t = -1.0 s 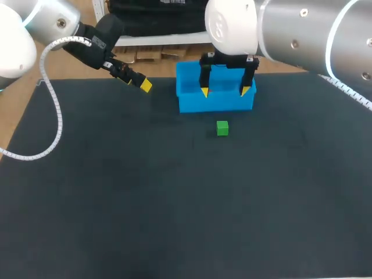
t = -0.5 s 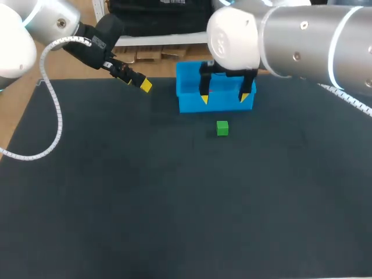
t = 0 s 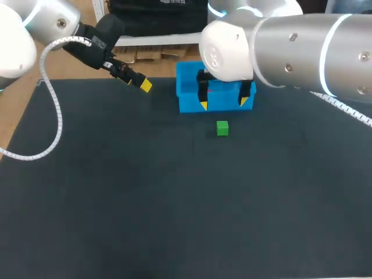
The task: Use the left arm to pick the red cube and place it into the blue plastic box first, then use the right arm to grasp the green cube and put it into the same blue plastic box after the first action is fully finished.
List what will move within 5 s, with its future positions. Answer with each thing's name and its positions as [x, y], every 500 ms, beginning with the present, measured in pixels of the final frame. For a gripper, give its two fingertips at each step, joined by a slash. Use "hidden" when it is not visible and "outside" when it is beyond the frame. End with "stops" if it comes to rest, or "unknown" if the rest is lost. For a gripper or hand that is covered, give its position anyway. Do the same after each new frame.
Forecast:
green cube: [222, 128] [222, 128] [222, 128] [222, 128] [222, 128] [222, 128] [222, 128] [222, 128] [223, 125] [226, 117] [228, 106]
robot's right gripper: [207, 109]/[239, 105] [205, 112]/[237, 109] [208, 118]/[239, 115] [206, 121]/[237, 119] [207, 125]/[237, 123] [206, 130]/[236, 128] [206, 133]/[235, 130] [213, 133]/[230, 132] [217, 131]/[227, 131] [220, 122]/[231, 122] [222, 111]/[233, 110]

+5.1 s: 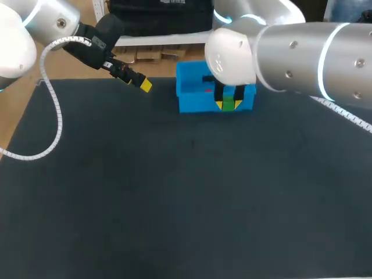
green cube: [228, 103] [230, 92] [231, 82] [233, 71] [234, 63] [234, 56] [234, 55] [235, 56] [236, 59] [236, 62] [234, 63]
robot's right gripper: [222, 108]/[233, 107] [223, 96]/[234, 96] [223, 86]/[235, 86] [226, 76]/[238, 75] [230, 68]/[241, 66] [227, 59]/[238, 58] [226, 58]/[237, 56] [228, 61]/[238, 60] [230, 64]/[240, 63] [229, 67]/[238, 65] [227, 67]/[237, 66]

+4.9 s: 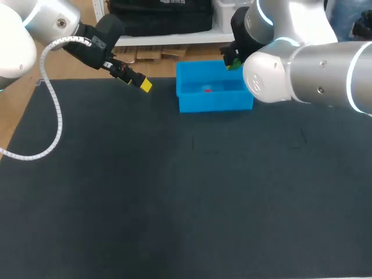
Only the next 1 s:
green cube: [234, 63] [233, 63] [229, 90]

